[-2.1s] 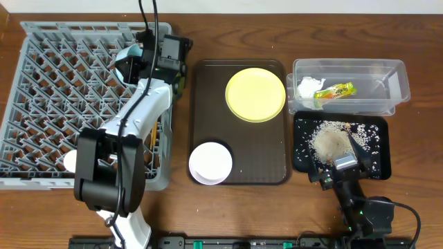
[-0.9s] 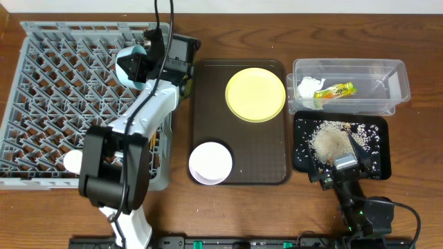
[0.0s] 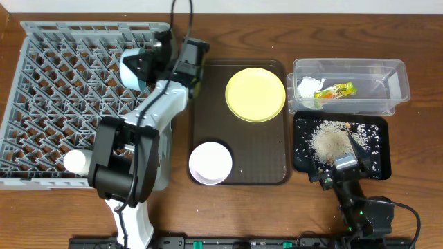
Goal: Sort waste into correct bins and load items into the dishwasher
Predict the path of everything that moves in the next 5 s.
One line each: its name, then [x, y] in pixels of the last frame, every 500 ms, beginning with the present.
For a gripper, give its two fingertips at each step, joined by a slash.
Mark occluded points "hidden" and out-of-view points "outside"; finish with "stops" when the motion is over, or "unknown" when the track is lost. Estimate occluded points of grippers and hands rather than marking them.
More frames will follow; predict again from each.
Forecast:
light blue bowl: [134, 69] [150, 84] stops
pale pink bowl: [210, 163] [210, 163] [210, 163] [210, 163] [226, 163] [220, 148] [156, 130] [132, 118] [129, 118] [131, 122] [136, 128]
robot's left gripper: [125, 60]/[127, 61] [149, 80]/[160, 84] [174, 122]/[192, 123] [182, 164]/[196, 164] [203, 157]/[212, 158] [204, 159]/[205, 159] [116, 121]/[118, 121] [113, 109]/[114, 109] [105, 110]/[106, 110] [116, 129]/[119, 129] [147, 136]/[166, 130]

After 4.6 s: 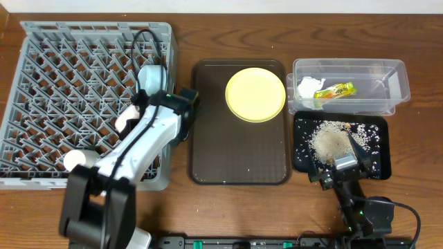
pale pink bowl: [132, 125] [136, 128] [141, 132] [144, 134] stops
yellow plate: [255, 95] [255, 95] [255, 95] [254, 92] [247, 79] [216, 66] [106, 60] [68, 81] [63, 87] [76, 88] [91, 86]
robot's left gripper: [118, 132]/[122, 132] [161, 130]/[180, 124] [220, 107]/[236, 106] [232, 112]/[243, 108] [233, 110]/[234, 109] [186, 65]/[187, 64] [66, 92]/[67, 91] [35, 109]/[36, 108] [33, 112]/[34, 111] [43, 104]/[44, 103] [47, 94]/[71, 85]

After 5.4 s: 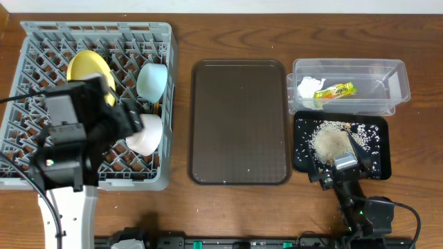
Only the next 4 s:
robot's left gripper: [101, 117]/[133, 108] [126, 122]/[162, 116] [119, 113]/[158, 114] [120, 139]/[159, 142] [133, 140]/[167, 142] stops

